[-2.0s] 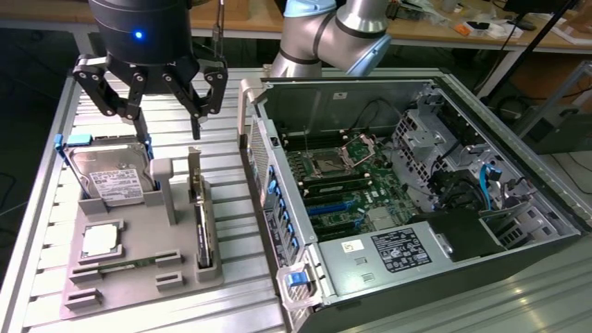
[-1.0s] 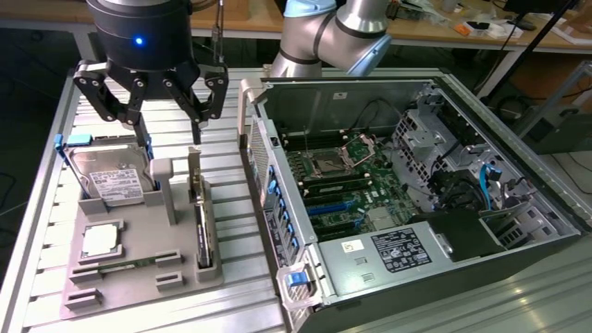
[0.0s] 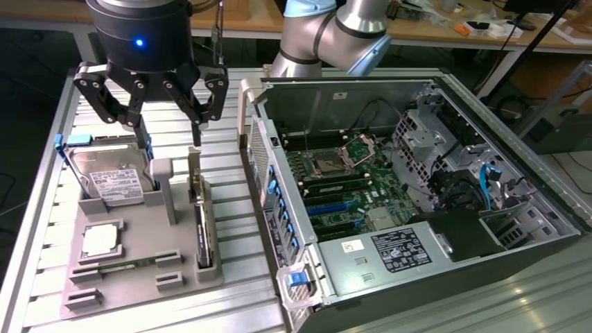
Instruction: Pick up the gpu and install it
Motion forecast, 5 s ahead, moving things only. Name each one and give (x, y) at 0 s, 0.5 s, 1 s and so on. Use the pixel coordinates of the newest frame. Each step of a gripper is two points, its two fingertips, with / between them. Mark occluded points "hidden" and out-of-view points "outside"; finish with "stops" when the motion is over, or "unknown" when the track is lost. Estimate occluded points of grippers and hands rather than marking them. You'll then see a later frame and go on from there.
gripper: (195, 140)/(147, 142) (196, 142)/(147, 144) (196, 142)/(147, 144) (196, 142)/(146, 144) (200, 140)/(141, 143) (193, 143)/(150, 145) (188, 144)/(156, 145) (195, 145)/(163, 146) (201, 149)/(169, 151) (206, 156)/(174, 158) (208, 163)/(176, 164)

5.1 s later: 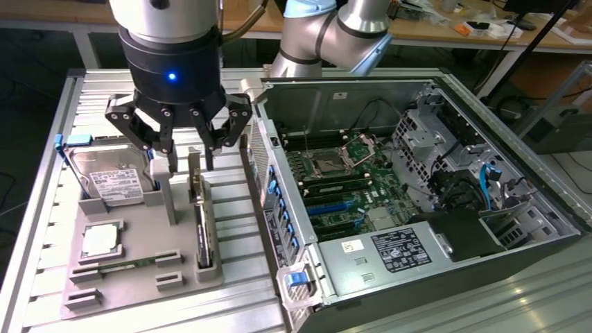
gripper: (208, 164)/(177, 166) (210, 169)/(178, 171) (211, 173)/(180, 175) (212, 176)/(180, 178) (212, 179)/(181, 181) (213, 181)/(182, 183) (213, 183)/(183, 186) (214, 185)/(183, 188) (215, 187)/(184, 190) stops

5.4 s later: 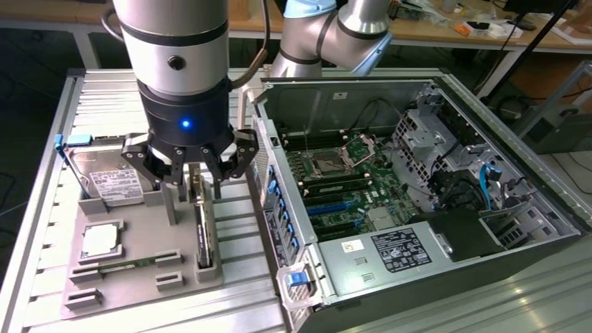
gripper: (216, 193)/(186, 195) (217, 194)/(187, 197) (217, 196)/(188, 199) (218, 198)/(188, 200) (218, 199)/(189, 202) (219, 201)/(189, 203) (219, 202)/(189, 205) (219, 204)/(190, 207) stops

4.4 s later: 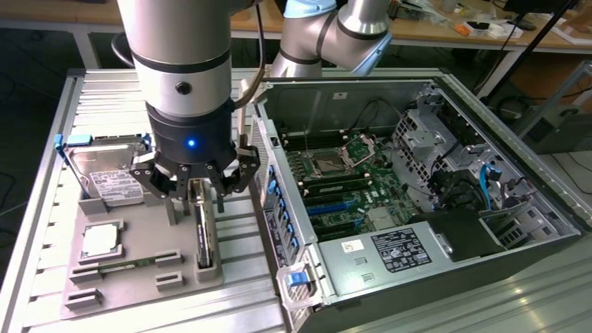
gripper: (219, 207)/(190, 209) (220, 208)/(191, 211) (220, 211)/(191, 214) (221, 213)/(192, 216) (221, 214)/(193, 217) (214, 215)/(200, 217) (213, 215)/(201, 217) (219, 214)/(195, 217) (223, 214)/(191, 217) stops

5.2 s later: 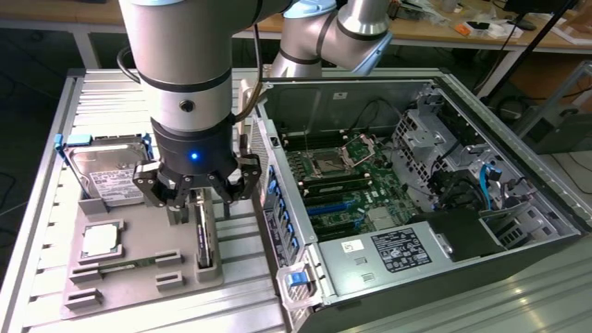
gripper: (225, 213)/(188, 217) (225, 216)/(189, 220) (225, 219)/(189, 223) (225, 222)/(190, 226) (225, 225)/(190, 229) (225, 227)/(191, 231) (225, 229)/(191, 233) (225, 230)/(191, 234) (225, 230)/(191, 234) (224, 228)/(190, 232) (222, 224)/(189, 227)

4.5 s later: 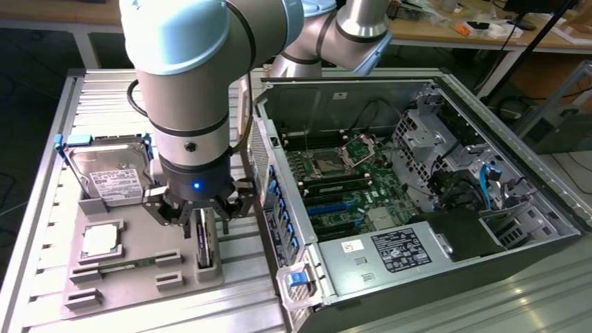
gripper: (224, 228)/(190, 232) (222, 224)/(189, 227) (221, 218)/(188, 222) (219, 218)/(186, 222) (218, 218)/(185, 222) (218, 218)/(185, 222) (213, 220)/(191, 222) (210, 220)/(194, 222) stops

